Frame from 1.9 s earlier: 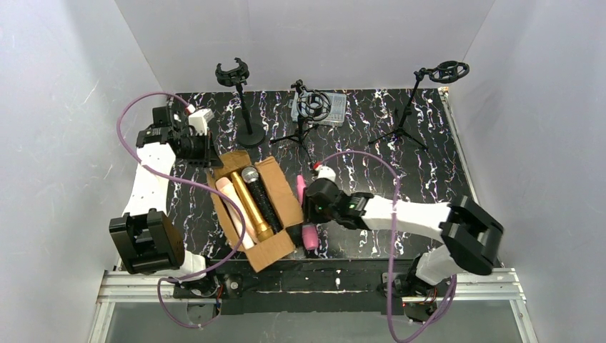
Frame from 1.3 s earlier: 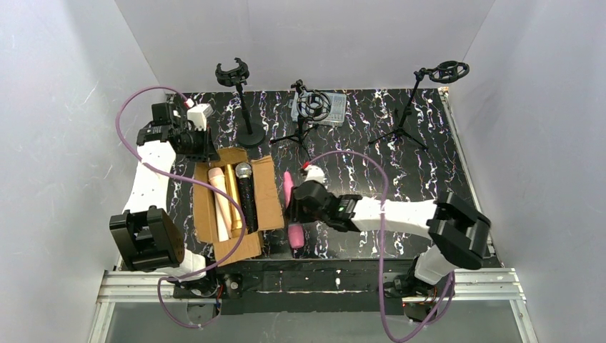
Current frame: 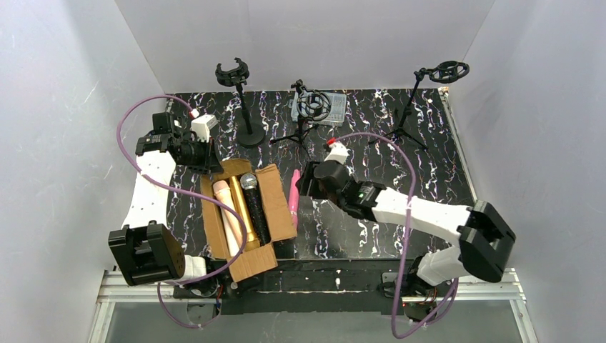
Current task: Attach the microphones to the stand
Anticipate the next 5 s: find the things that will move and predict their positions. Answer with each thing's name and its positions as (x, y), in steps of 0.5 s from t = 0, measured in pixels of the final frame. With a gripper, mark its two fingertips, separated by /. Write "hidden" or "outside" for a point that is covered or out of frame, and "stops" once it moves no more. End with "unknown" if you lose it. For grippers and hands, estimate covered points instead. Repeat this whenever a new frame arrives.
gold microphone: (243, 213) (244, 217) (244, 220) (242, 221) (241, 218) (285, 193) (316, 188) (314, 202) (305, 205) (297, 204) (294, 204)
peach microphone: (230, 215) (231, 219) (231, 222) (230, 224) (233, 224) (235, 224) stops
robot's right gripper: (296, 183)/(313, 184) (233, 199)/(251, 191) (235, 222)/(252, 212) (231, 232)/(245, 223) (235, 223)/(242, 219) (285, 192)/(295, 190) (319, 203)/(329, 203) (306, 206)/(315, 207) (295, 203)/(311, 205) (271, 173)/(287, 170) (238, 226)/(254, 216)

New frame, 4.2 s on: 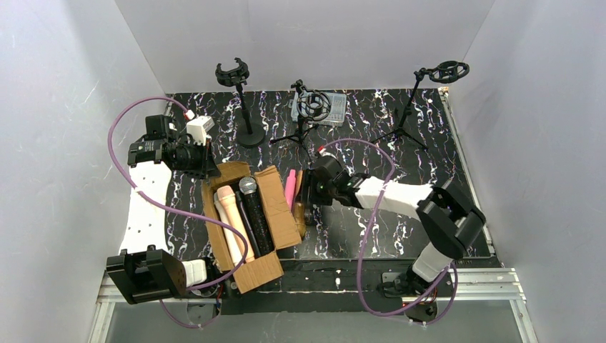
peach microphone: (236, 224) (237, 224) (238, 225) (237, 227) (241, 224) (304, 198) (330, 192) (323, 203) (313, 207) stops
robot's right gripper: (296, 199)/(311, 201) (258, 186)/(275, 181) (236, 226)/(252, 215) (225, 231)/(239, 221) (232, 222)/(243, 215) (308, 178)/(319, 176) (327, 199)/(337, 199) (313, 203)/(323, 204) (301, 191)/(315, 192) (256, 192)/(272, 186) (246, 221)/(262, 210)

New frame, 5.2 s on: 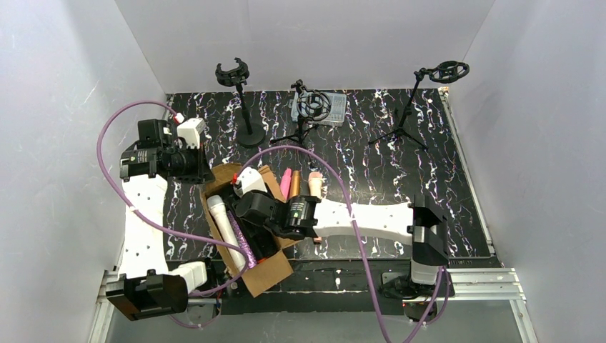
black glitter microphone with silver head: (257, 219) (256, 218) (253, 219) (250, 220) (269, 193) (288, 183) (305, 193) (323, 203) stops
robot's right gripper: (246, 220)/(262, 210) (241, 220)/(257, 210) (240, 223)/(249, 216) (233, 223)/(243, 215) (248, 215)/(258, 208) (326, 171)/(337, 170) (333, 196)/(343, 196) (319, 195)/(328, 196) (306, 172)/(320, 172) (241, 230)/(255, 219) (230, 234)/(244, 222)

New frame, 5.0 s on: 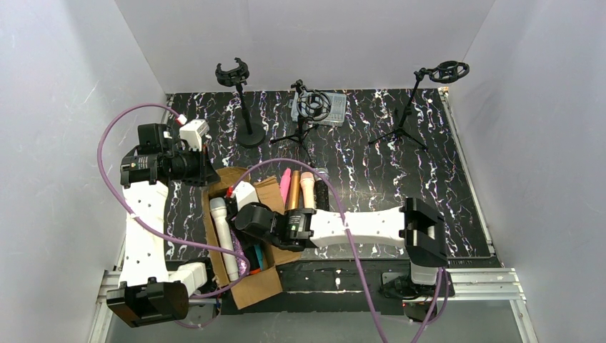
black microphone with orange end: (242, 235) (245, 231) (249, 227) (255, 222) (292, 212) (329, 202) (341, 202) (337, 206) stops
robot's right gripper: (235, 235)/(250, 223) (231, 233)/(245, 222) (233, 233)/(245, 223) (243, 215)/(255, 206) (319, 181)/(332, 178) (342, 192)/(353, 191) (333, 200)/(344, 200) (319, 181)/(337, 180) (250, 223)/(265, 213) (225, 240)/(241, 227) (221, 238)/(233, 228)

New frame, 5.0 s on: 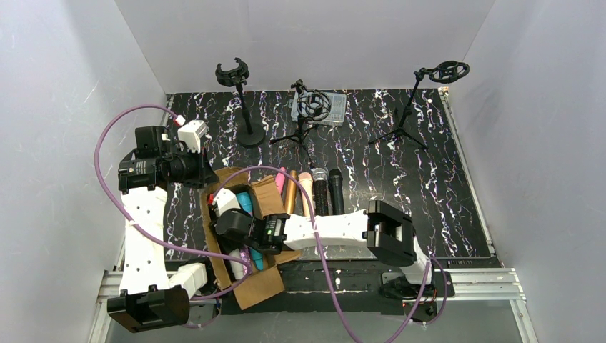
white microphone: (230, 238) (237, 229) (274, 206) (339, 177) (358, 192) (352, 201) stops
robot's right gripper: (220, 239)/(234, 228) (223, 232)/(234, 223) (264, 212)/(275, 204) (336, 171)/(348, 169) (356, 191)/(367, 190) (346, 196)/(356, 196) (325, 172)/(343, 171) (253, 232)/(269, 221) (233, 245)/(248, 231) (236, 235)/(251, 222) (230, 234)/(244, 222)

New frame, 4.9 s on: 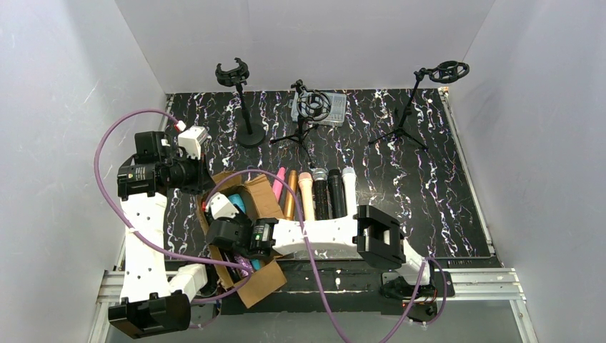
open cardboard box: (245, 238) (247, 238) (247, 238) (247, 238) (250, 237) (250, 237) (253, 239) (255, 238) (259, 243) stops
teal microphone: (247, 232) (248, 232) (248, 232) (248, 232) (248, 234) (248, 234) (251, 235) (251, 234) (257, 240) (255, 235) (249, 196)
purple glitter microphone: (236, 238) (238, 237) (238, 237) (238, 237) (238, 239) (238, 240) (239, 242) (240, 243) (246, 246) (253, 245) (256, 244)
black microphone with silver band: (224, 243) (224, 241) (223, 241) (223, 241) (226, 243) (227, 243) hidden hidden (237, 250) (243, 248) (243, 248)
robot's right gripper: (231, 233)/(241, 224) (231, 228)/(231, 228) (235, 221)/(235, 221) (240, 228)/(251, 218) (230, 215)/(246, 204) (230, 221)/(246, 211) (234, 230)/(249, 219) (238, 228)/(249, 220) (238, 220)/(249, 211) (239, 215)/(250, 207) (272, 169)/(272, 169)

